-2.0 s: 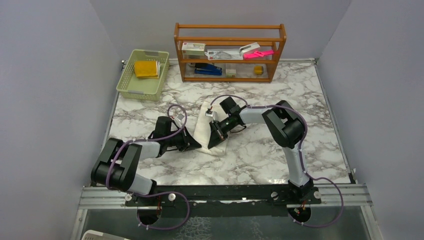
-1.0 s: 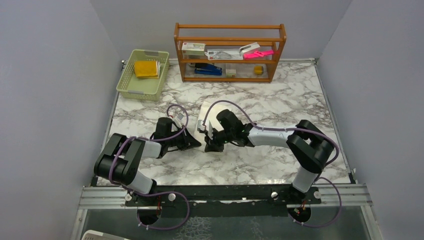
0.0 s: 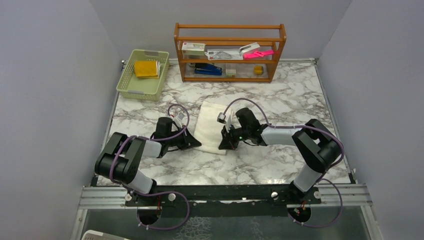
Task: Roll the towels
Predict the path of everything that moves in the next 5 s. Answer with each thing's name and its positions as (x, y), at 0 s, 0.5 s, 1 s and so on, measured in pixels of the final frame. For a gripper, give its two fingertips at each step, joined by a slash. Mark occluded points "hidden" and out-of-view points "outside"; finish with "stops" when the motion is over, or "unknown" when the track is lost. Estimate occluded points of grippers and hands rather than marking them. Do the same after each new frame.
robot's right gripper: (219, 148)/(219, 147) (216, 144)/(219, 137) (213, 157)/(218, 137) (202, 128)/(216, 109) (204, 128)/(217, 114) (212, 148)/(217, 137) (204, 152)/(208, 139) (206, 158)/(209, 147) (208, 153)/(212, 142) (208, 148)/(211, 142) (207, 147)/(208, 146)

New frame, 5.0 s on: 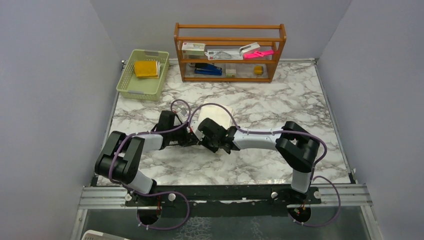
robot's left gripper: (200, 142)/(201, 141) (185, 127)/(191, 124) (186, 126)/(191, 124) (189, 128)/(194, 126) (206, 137)/(208, 136) (204, 141)/(206, 140) (204, 138)/(206, 137) (204, 138)/(206, 137) (205, 138)/(207, 137) (205, 138)/(207, 137) (192, 132)/(197, 130)
robot's right gripper: (207, 147)/(208, 146) (208, 153)/(208, 152) (208, 144)/(209, 144) (209, 146)/(209, 146) (209, 147)/(210, 148) (210, 147)/(210, 148) (213, 138)/(219, 136) (211, 154)/(215, 138) (214, 153)/(218, 140) (217, 148)/(217, 146) (215, 146)/(215, 145)

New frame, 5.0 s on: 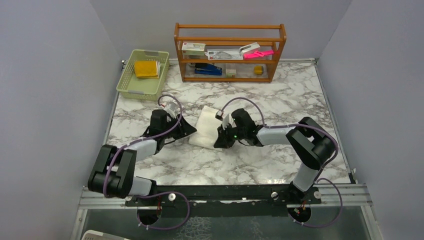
robot's left gripper: (192, 131)/(197, 130) (200, 139)/(203, 139) (203, 138)/(205, 138) (203, 138)/(205, 138) (203, 138)/(206, 138) (203, 138)/(206, 138) (203, 137)/(206, 137) (196, 125)/(199, 124) (188, 120)/(191, 119) (189, 124)/(192, 123) (203, 128)/(206, 128)
robot's right gripper: (215, 146)/(215, 145) (213, 147)/(213, 147) (215, 148)/(216, 147) (218, 142)/(226, 133) (213, 158)/(215, 142) (215, 153)/(217, 139) (216, 142)/(217, 137) (215, 142)/(215, 140) (214, 146)/(215, 144) (216, 143)/(217, 143) (221, 141)/(222, 141)

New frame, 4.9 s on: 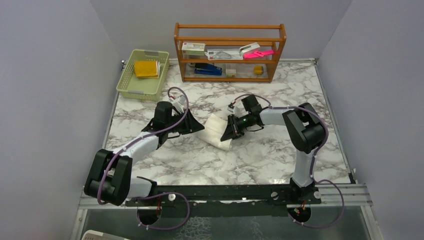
white towel: (217, 132) (217, 132) (218, 132) (219, 132) (221, 130) (221, 129) (221, 129) (218, 129) (220, 131) (224, 133) (226, 135)
robot's left gripper: (201, 127)/(204, 127) (208, 128)/(211, 128) (211, 133)/(214, 132) (210, 135)/(213, 134) (211, 134)/(213, 134) (211, 134)/(214, 134) (210, 134)/(213, 134) (194, 123)/(200, 121) (193, 125)/(199, 123) (206, 121)/(212, 120) (221, 124)/(224, 122)
robot's right gripper: (221, 141)/(222, 141) (221, 141)/(223, 142) (221, 142)/(222, 142) (219, 140)/(225, 140) (211, 147)/(217, 132) (220, 150)/(222, 137) (222, 142)/(223, 139) (219, 142)/(220, 139) (220, 139)/(221, 138) (227, 139)/(228, 140) (230, 140)/(231, 141)

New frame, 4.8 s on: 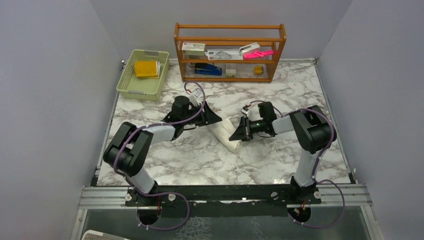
white towel: (226, 135) (227, 136) (229, 137) (229, 135) (230, 131) (236, 127) (241, 127) stops
robot's left gripper: (217, 120)/(221, 119) (225, 123)/(228, 121) (228, 125)/(231, 124) (229, 124)/(233, 124) (229, 124)/(232, 123) (207, 120)/(212, 119) (212, 127)/(217, 125) (230, 130)/(235, 128) (232, 128)/(238, 124) (236, 126)/(243, 122) (238, 125)/(245, 122)
robot's right gripper: (230, 140)/(231, 140) (231, 139)/(232, 140) (231, 127)/(244, 122) (221, 146)/(231, 132) (228, 141)/(236, 133) (239, 131)/(244, 127) (242, 130)/(245, 130) (241, 133)/(243, 133) stops

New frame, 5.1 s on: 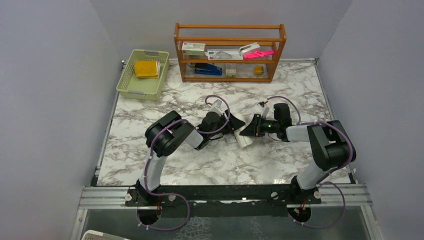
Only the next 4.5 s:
white towel: (241, 131) (233, 128) (208, 119) (164, 90) (146, 72) (148, 72) (150, 76) (150, 78) stops
robot's left gripper: (238, 126)/(244, 123) (236, 126)/(239, 125) (212, 119)/(216, 117) (151, 79)/(155, 76) (136, 70)/(138, 66) (141, 69)/(142, 65) (144, 76)/(146, 72) (142, 83)/(147, 70) (140, 88)/(146, 73) (137, 81)/(144, 67)
robot's right gripper: (240, 134)/(242, 134) (239, 133)/(243, 133) (243, 122)/(248, 120) (243, 123)/(248, 120) (243, 125)/(248, 122) stops

